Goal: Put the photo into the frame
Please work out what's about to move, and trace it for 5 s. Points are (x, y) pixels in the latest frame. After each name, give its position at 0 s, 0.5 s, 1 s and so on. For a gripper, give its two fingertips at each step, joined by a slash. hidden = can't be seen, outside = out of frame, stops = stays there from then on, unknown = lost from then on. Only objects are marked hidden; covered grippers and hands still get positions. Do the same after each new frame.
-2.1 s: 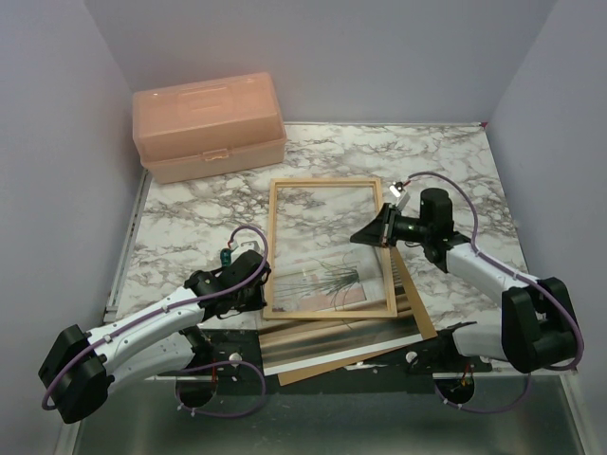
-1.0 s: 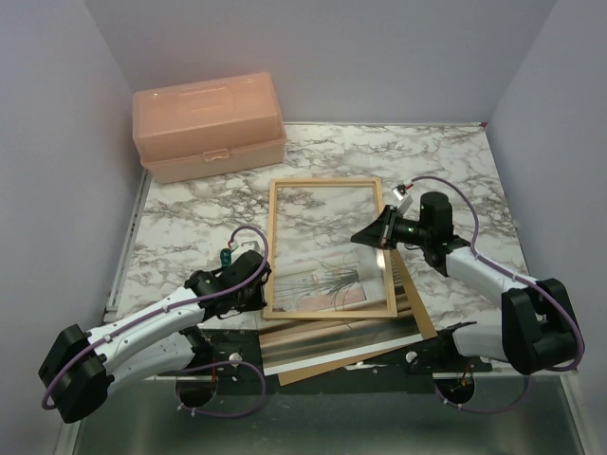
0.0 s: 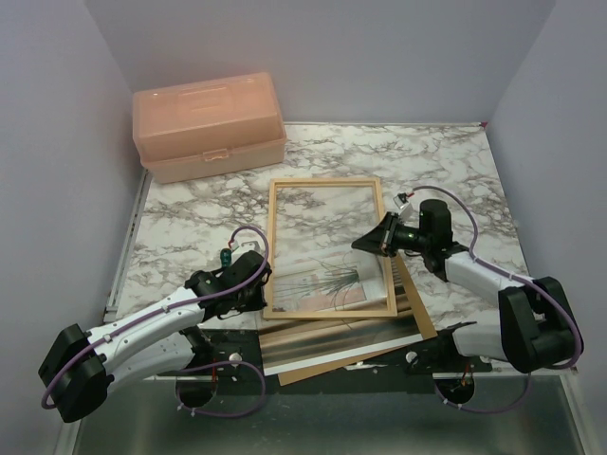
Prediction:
robot's left gripper: (263, 302)/(263, 302) (263, 302)/(263, 302) (263, 302)/(263, 302) (263, 302)/(263, 302) (262, 302)/(262, 302) (261, 302)/(262, 302) (262, 302)/(262, 302) (262, 302)/(262, 302) (260, 302)/(264, 302) (260, 298)/(280, 297) (265, 303)/(276, 302)
robot's right gripper: (353, 245)/(353, 245) (353, 244)/(353, 245) (352, 244)/(352, 244) (355, 251)/(356, 252) (352, 254)/(355, 256) (346, 255)/(360, 263) (346, 257)/(370, 267) (353, 259)/(381, 269) (366, 260)/(396, 269) (374, 272)/(399, 280) (383, 278)/(389, 279)

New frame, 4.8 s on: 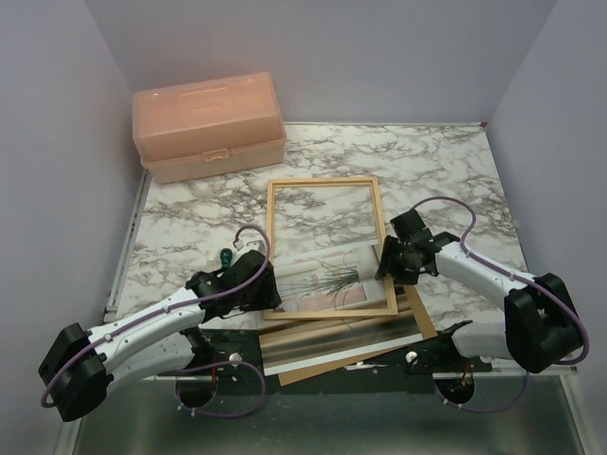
wooden picture frame: (326, 245) (331, 238) (336, 232) (353, 217) (363, 213) stops
clear plastic sheet: (326, 245) (331, 238) (336, 232) (353, 217) (363, 213) stops
robot's left gripper: (264, 301)/(279, 300) (265, 300)/(270, 299) (276, 287)/(281, 286) (296, 266)/(302, 266) (305, 261)/(326, 262) (297, 260)/(330, 261) (256, 292)/(289, 291) (253, 324)/(280, 318) (262, 335)/(283, 328) (276, 323)/(283, 320) (280, 321)/(280, 321)
robot's right gripper: (378, 276)/(395, 281) (387, 278)/(388, 278) (396, 262)/(399, 263) (412, 245)/(415, 245) (422, 245)/(426, 246) (416, 242)/(433, 248) (410, 236)/(438, 248) (388, 245)/(415, 257) (351, 269)/(378, 277) (330, 288)/(357, 295) (325, 291)/(352, 297)

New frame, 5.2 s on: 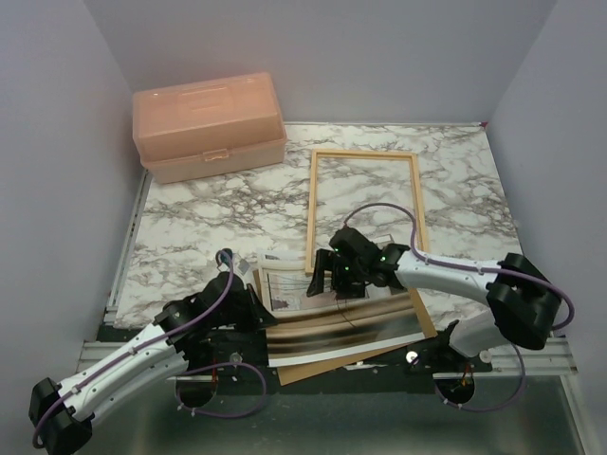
plant photo with white back: (336, 300) (322, 301) (308, 301) (292, 292) (273, 268) (253, 244) (255, 228) (256, 216) (256, 208) (258, 206) (270, 218)
robot's left gripper: (275, 321)/(276, 321) (269, 318)/(269, 318) (254, 310)/(254, 310) (239, 290)/(240, 290) (231, 258)/(231, 258) (232, 224)/(232, 224) (248, 206)/(248, 206) (250, 198)/(251, 198) (255, 196)/(255, 196) (255, 200)/(255, 199) (262, 200)/(262, 199)
robot's right gripper: (308, 293)/(335, 296) (259, 267)/(287, 269) (278, 270)/(308, 272) (292, 254)/(324, 254) (323, 231)/(352, 223) (317, 241)/(340, 222) (309, 254)/(331, 232) (306, 252)/(329, 229) (302, 240)/(323, 225) (294, 244)/(315, 227) (305, 234)/(321, 225)

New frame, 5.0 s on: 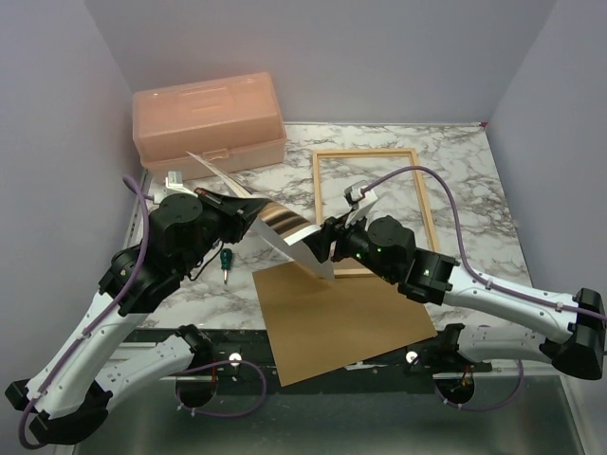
wooden picture frame: (372, 209) (372, 209) (372, 209) (372, 209) (372, 209) (372, 209) (371, 210) (363, 215) (348, 226) (333, 240) (326, 246)
clear plastic sheet: (372, 209) (372, 209) (372, 209) (372, 209) (372, 209) (372, 209) (371, 210) (363, 215) (348, 226) (333, 240) (326, 246)
plant photo with white back: (270, 218) (281, 222) (283, 225) (321, 221) (379, 225) (414, 242) (417, 245) (409, 246) (393, 249) (365, 249) (350, 248)
robot's left gripper: (262, 200)/(263, 199) (263, 203)/(263, 202) (254, 220)/(263, 190) (250, 234)/(273, 218) (280, 259)/(309, 248) (301, 256)/(327, 248) (314, 266)/(325, 264) (308, 265)/(312, 265) (287, 281)/(292, 280) (266, 306)/(271, 305) (255, 310)/(281, 304)
robot's right gripper: (304, 234)/(321, 225) (325, 224)/(325, 224) (323, 233)/(323, 233) (334, 227)/(334, 227) (396, 215)/(396, 215) (435, 221)/(435, 221) (435, 224)/(436, 224) (433, 224)/(433, 224) (416, 223)/(416, 223) (382, 223)/(382, 223) (366, 226)/(366, 226)

